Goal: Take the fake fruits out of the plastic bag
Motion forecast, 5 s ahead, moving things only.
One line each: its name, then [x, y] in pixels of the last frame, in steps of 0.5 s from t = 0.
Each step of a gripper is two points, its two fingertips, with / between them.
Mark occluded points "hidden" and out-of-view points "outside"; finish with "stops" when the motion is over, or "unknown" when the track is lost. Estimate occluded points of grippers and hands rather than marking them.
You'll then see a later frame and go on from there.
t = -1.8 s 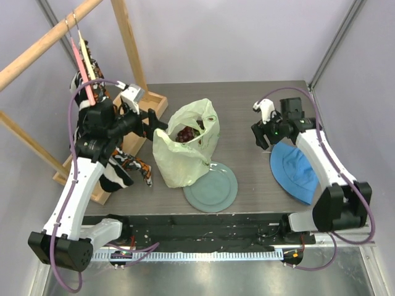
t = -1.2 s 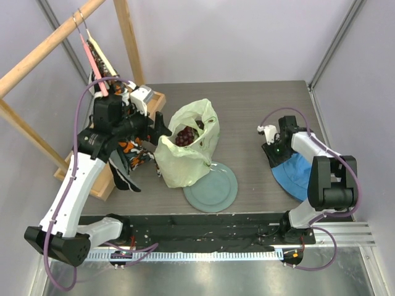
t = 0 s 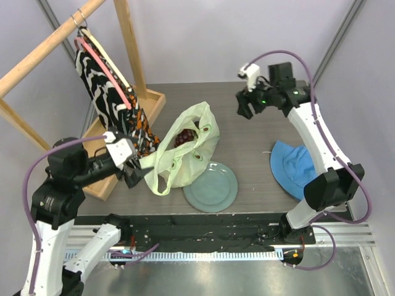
light green plastic bag: [183, 149] [186, 148] [198, 136] [207, 126] [208, 127] [208, 128] [208, 129] [208, 121] [213, 102] [223, 130] [222, 137]
bunch of dark red grapes: [185, 138] [186, 134] [197, 125] [206, 118] [207, 118] [207, 118] [208, 118] hidden hidden [228, 128] [227, 130]
zebra-print garment on pink hanger: [104, 96] [104, 96] [107, 100] [110, 104] stops
robot's left gripper: [141, 140]/[155, 166] [156, 169]/[168, 180] [177, 128]/[177, 128] [193, 60]/[196, 63] [175, 116]/[191, 125] [183, 137]/[198, 141] [170, 139]/[186, 143] [190, 131]/[190, 131] [190, 57]/[190, 57] [189, 135]/[189, 135] [184, 146]/[184, 146]
robot's right gripper: [237, 113]/[248, 102] [195, 125]/[203, 112] [222, 93]/[222, 93] [246, 67]/[251, 64] [227, 101]/[242, 92] [219, 106]/[236, 97] [227, 112]/[242, 104] [233, 104]/[233, 104] [244, 67]/[244, 67] [247, 149]/[256, 148] [230, 130]/[233, 128]

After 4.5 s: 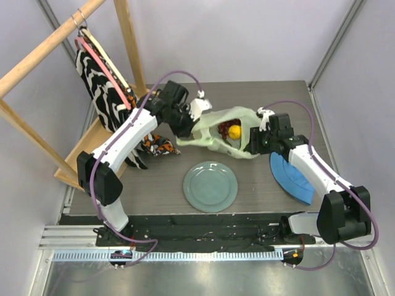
light green plastic bag: [223, 132] [222, 137] [221, 139] [221, 139] [221, 137] [222, 135] [224, 131] [226, 129] [222, 133] [217, 140] [215, 144]
yellow fake pear: [235, 132] hidden hidden [236, 138] hidden [226, 140] [209, 165] [199, 182] stops
dark green elongated avocado: [225, 144] [222, 148] [221, 150] [221, 150] [221, 150] hidden hidden hidden hidden hidden [217, 151]
bunch of dark red grapes: [228, 128] [227, 130] [226, 131] hidden [227, 132] [226, 130] [228, 128] [229, 126] [228, 128] [225, 134] [222, 139]
robot's left gripper: [189, 135]/[189, 135] [184, 146]/[184, 146] [184, 145]/[185, 145] [185, 145]/[185, 145] [185, 145]/[185, 145] [187, 141]/[187, 141] [188, 137]/[193, 140] [184, 135]/[189, 138] [183, 144]/[187, 145] [177, 151]/[178, 151] [166, 165]/[167, 165]
robot's right gripper: [247, 149]/[256, 148] [230, 130]/[233, 128] [222, 140]/[230, 135] [228, 138]/[241, 129] [238, 138]/[242, 135] [239, 126]/[244, 121] [215, 178]/[216, 171] [201, 185]/[202, 177] [220, 150]/[224, 138] [234, 152]/[237, 149] [229, 139]/[232, 136]

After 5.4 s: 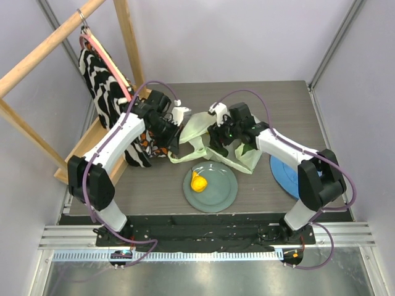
light green plastic bag: [217, 142] [220, 144] [219, 142] [223, 134] [224, 130] [222, 135] [218, 142] [220, 140] [227, 136] stops
dark green elongated avocado: [218, 150] [214, 150] [220, 146] [214, 170] [212, 171] [213, 171] [214, 172] [214, 176] [213, 174] stops
round green avocado: [248, 149] [245, 150] [245, 150] hidden hidden hidden [243, 149] [242, 146] [238, 137] [239, 142] [238, 141]
bunch of dark red grapes: hidden hidden hidden [226, 128] [225, 127] [225, 128] hidden hidden [236, 134] [232, 138] [230, 138]
zebra-print garment on pink hanger: [112, 104] [112, 104] [112, 103] [112, 97] [111, 94] [112, 96] [113, 97] stops
orange patterned garment on cream hanger: [128, 105] [128, 105] [128, 104] [130, 97] [130, 92] [130, 94] stops
robot's left gripper: [178, 153]/[178, 153] [179, 157]/[179, 157] [180, 156]/[180, 156] [186, 138]/[186, 138] [186, 131]/[186, 131] [185, 139]/[186, 139] [181, 149]/[181, 149] [181, 148]/[181, 148] [192, 155]/[192, 155] [190, 162]/[190, 162] [188, 163]/[188, 163]
robot's right gripper: [211, 144]/[219, 136] [209, 160]/[218, 147] [217, 138]/[224, 128] [214, 178]/[215, 166] [207, 175]/[211, 165] [205, 166]/[214, 147] [218, 141]/[228, 130] [217, 131]/[227, 123] [258, 130]/[271, 126] [239, 148]/[249, 143] [232, 142]/[249, 137]

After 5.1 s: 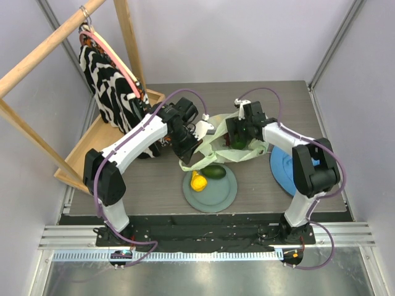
light green plastic bag: [227, 139] [226, 138] [229, 137] [231, 136] [232, 134] [233, 133] [233, 134] [230, 138] [229, 130] [233, 116] [234, 118]
round green avocado: [238, 141] [239, 139] [243, 140] [241, 157] [233, 181] [230, 186] [224, 190] [222, 193] stops
bunch of dark red grapes: [230, 138] [231, 136] [231, 136] [231, 133] [232, 132] [233, 132] [234, 133] [232, 135] [231, 136] hidden [248, 116]
robot's left gripper: [188, 163]/[189, 163] [188, 163]/[189, 163] [190, 162]/[190, 162] [192, 159]/[192, 159] [193, 156]/[193, 156] [190, 153]/[191, 153] [190, 154]/[190, 155] [186, 160]/[186, 160] [185, 148]/[185, 148] [191, 82]/[191, 82] [188, 141]/[188, 142]
robot's right gripper: [230, 139]/[247, 135] [232, 138]/[246, 135] [233, 131]/[242, 127] [228, 162]/[233, 152] [221, 188]/[221, 177] [220, 193]/[218, 183] [224, 191]/[222, 169] [233, 148]/[246, 131] [242, 136]/[250, 132] [272, 86]/[284, 84] [267, 138]/[278, 138]

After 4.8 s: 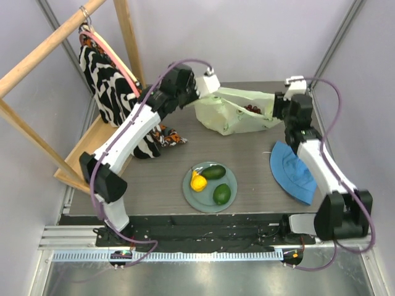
light green plastic bag: [236, 111] [232, 126] [228, 134] [232, 134] [233, 135] [234, 130] [235, 129] [236, 128] [240, 123] [244, 132] [242, 127]
dark purple mangosteen: hidden hidden hidden hidden hidden hidden hidden hidden hidden [249, 146] [233, 159]
bunch of dark red grapes: [252, 111] [241, 122] [236, 126] [238, 124] [237, 126] [243, 124] [243, 124] [242, 126] [242, 120] [246, 126] [255, 121]
robot's left gripper: [189, 94]/[189, 94] [183, 153]/[183, 154] [187, 150]/[187, 150] [188, 148]/[188, 149] [191, 148]/[191, 148] [193, 147]/[193, 147] [196, 149]/[196, 149] [199, 148]/[199, 149] [199, 147]/[199, 147] [200, 145]/[200, 146] [201, 143]/[201, 143]
robot's right gripper: [277, 104]/[290, 104] [258, 134]/[268, 132] [239, 140]/[246, 135] [250, 162]/[254, 155] [242, 131]/[246, 124] [274, 123]/[279, 117] [264, 126]/[275, 114] [260, 126]/[269, 115] [256, 116]/[266, 108] [241, 144]/[249, 139] [223, 160]/[228, 145]

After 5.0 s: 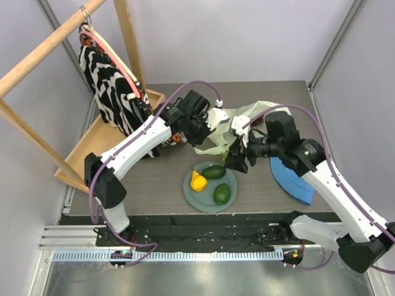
light green plastic bag: [242, 126] [253, 120] [253, 121] [252, 122] [251, 123] [244, 128] [241, 131] [228, 138] [228, 132] [228, 124] [231, 123]
dark purple mangosteen: [232, 160] [211, 196] [204, 196] [200, 195] [197, 193] stops
bunch of dark red grapes: [256, 121] [247, 118] [247, 119] [246, 119] [246, 120] [242, 125] hidden hidden [232, 129] [230, 128] [233, 128]
robot's left gripper: [201, 142]/[201, 143] [209, 125]/[209, 125] [207, 128]/[207, 129] [205, 131]/[205, 131] [204, 130]/[204, 130] [199, 133]/[199, 133] [190, 147]/[190, 148] [188, 154]/[188, 154] [200, 146]/[200, 146] [203, 145]/[204, 145] [202, 145]/[203, 145]
robot's right gripper: [224, 164]/[228, 149] [207, 201]/[205, 186] [190, 199]/[185, 185] [189, 200]/[184, 184] [190, 188]/[188, 167] [232, 128]/[234, 125] [234, 143]/[235, 142] [220, 130]/[232, 125] [216, 127]/[231, 124] [208, 119]/[224, 117] [215, 122]/[227, 120]

